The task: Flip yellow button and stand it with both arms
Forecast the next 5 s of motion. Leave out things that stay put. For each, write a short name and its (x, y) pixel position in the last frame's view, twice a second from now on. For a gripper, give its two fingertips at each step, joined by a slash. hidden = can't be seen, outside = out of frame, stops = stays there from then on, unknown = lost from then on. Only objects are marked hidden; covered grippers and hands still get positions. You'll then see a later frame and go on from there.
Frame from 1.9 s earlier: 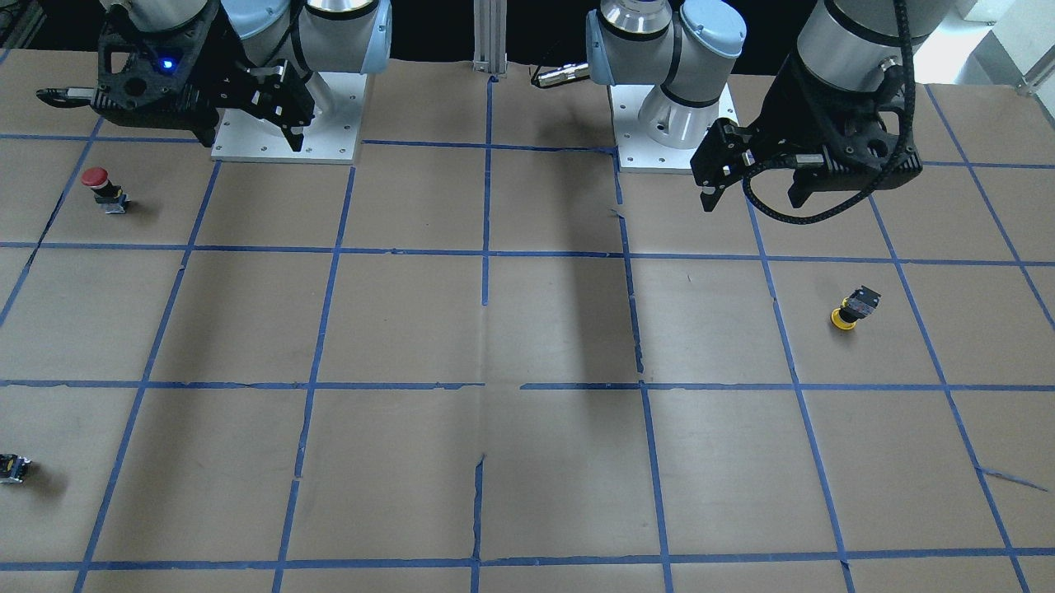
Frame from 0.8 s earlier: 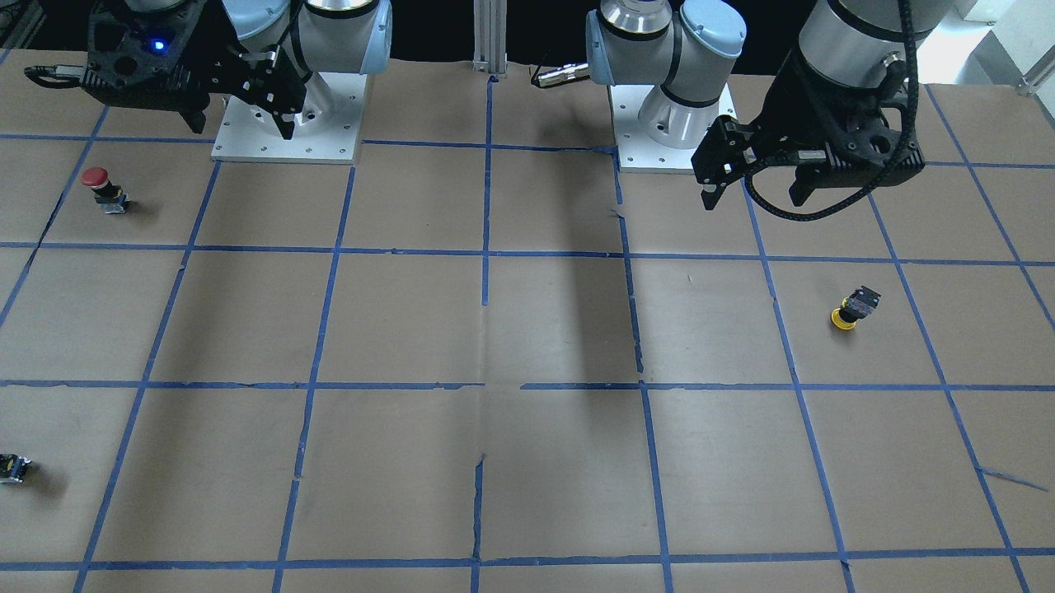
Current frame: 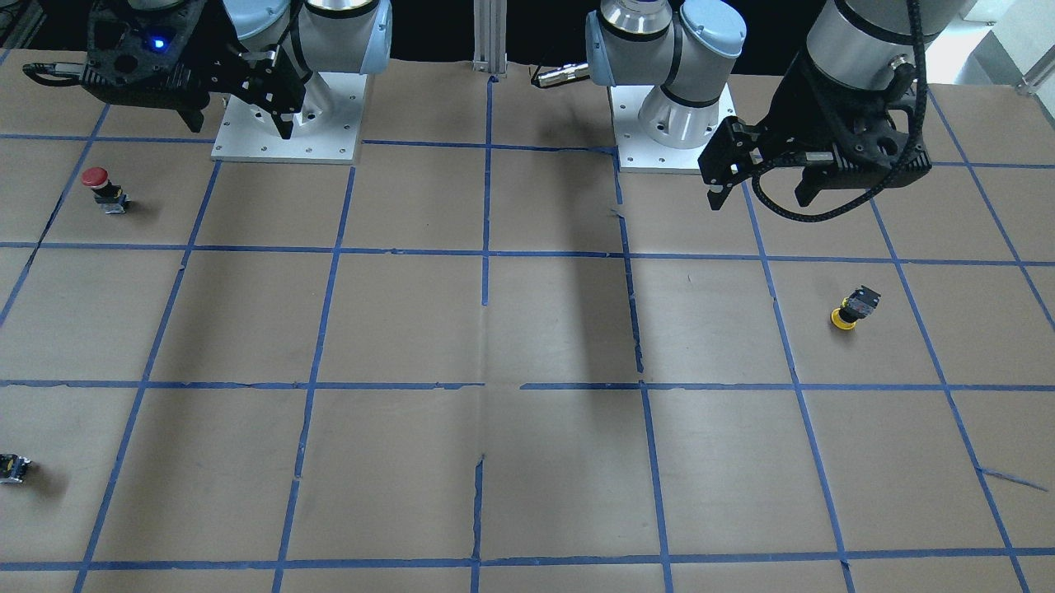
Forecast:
robot's left gripper: (796, 201)/(716, 203) (799, 207)/(721, 208) (862, 217)/(789, 212) (924, 225)/(859, 209) (930, 266)/(868, 247) (899, 280)/(843, 260) (896, 290)/(840, 268) (894, 309)/(839, 287) (886, 313)/(835, 288) (874, 312)/(837, 293) (874, 312)/(851, 300)
robot's right gripper: (281, 131)/(198, 125) (280, 131)/(198, 125) (280, 129)/(197, 122) (280, 128)/(197, 121) (279, 129)/(196, 123) (280, 131)/(197, 126) (270, 135)/(190, 124) (274, 153)/(200, 139) (272, 156)/(199, 142) (271, 143)/(196, 129) (274, 145)/(200, 131)

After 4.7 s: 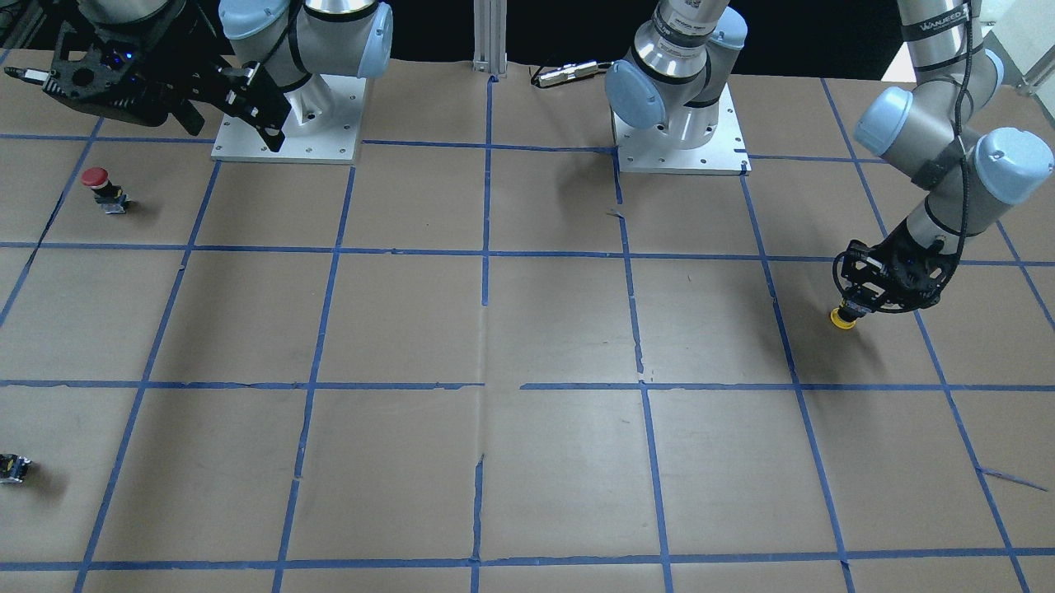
yellow push button: (854, 308) (845, 300) (831, 289) (754, 252) (687, 207) (624, 159) (560, 111) (535, 81) (516, 65) (503, 60) (498, 56)
robot's left gripper: (869, 311)/(843, 297) (880, 313)/(856, 301) (847, 290)/(824, 277) (774, 249)/(755, 230) (676, 211)/(663, 185) (611, 144)/(600, 110) (575, 111)/(566, 71) (546, 79)/(540, 36) (532, 67)/(529, 23) (519, 62)/(517, 19) (515, 60)/(512, 17)
robot's right gripper: (272, 143)/(198, 129) (277, 148)/(204, 134) (326, 165)/(267, 152) (355, 181)/(322, 155) (357, 163)/(350, 123) (377, 98)/(374, 60) (381, 87)/(387, 46) (379, 98)/(392, 50) (412, 107)/(420, 55) (439, 93)/(445, 39) (468, 81)/(468, 28)

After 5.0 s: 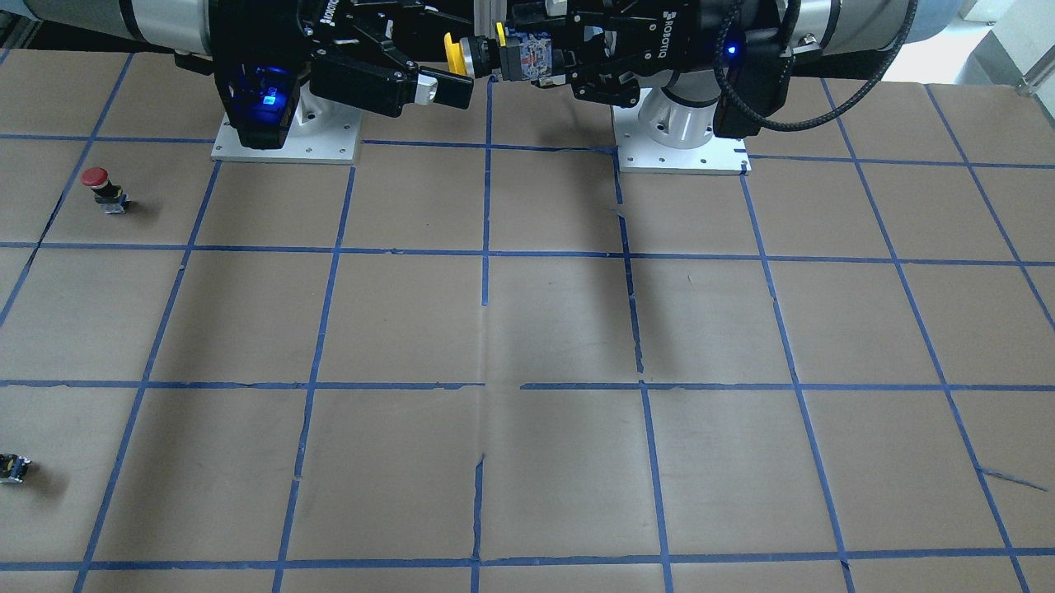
yellow push button: (498, 56) (497, 55) (496, 55) (457, 81) (408, 114) (326, 164) (235, 211) (133, 239) (72, 271) (52, 289) (42, 303)
robot's left gripper: (515, 60)/(512, 17) (515, 61)/(512, 18) (514, 59)/(511, 15) (526, 77)/outside (529, 93)/(524, 6) (519, 113)/(489, 38) (554, 147)/(503, 93) (627, 183)/(564, 156) (721, 206)/(648, 198) (745, 225)/(667, 219) (751, 232)/(673, 220)
robot's right gripper: (468, 81)/(467, 28) (470, 81)/(469, 33) (478, 72)/(478, 49) (476, 73)/(476, 49) (395, 125)/(402, 101) (311, 195)/(310, 180) (237, 213)/(214, 213) (146, 235)/(117, 247) (86, 266)/(58, 285) (53, 287)/(31, 310) (50, 293)/(33, 317)

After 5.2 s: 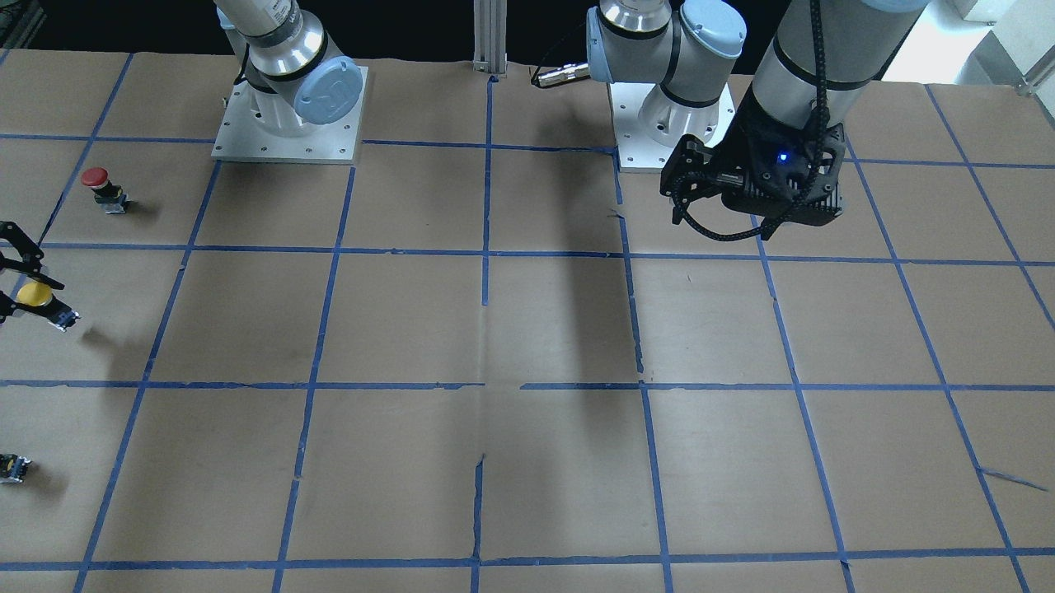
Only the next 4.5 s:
yellow push button: (46, 305) (60, 305) (70, 305) stops
robot's left gripper: (759, 233)/(680, 218) (771, 234)/(692, 225) (772, 240)/(693, 232) (772, 243)/(692, 234) (767, 247)/(689, 238) (768, 246)/(689, 238) (772, 240)/(692, 232) (770, 243)/(692, 238) stops
robot's right gripper: (55, 293)/(40, 317) (66, 292)/(53, 316) (70, 293)/(57, 318) (74, 278)/(45, 333) (40, 256)/outside (44, 227)/outside (124, 194)/(47, 207) (201, 152)/(122, 146) (264, 131)/(185, 119) (275, 147)/(197, 135)

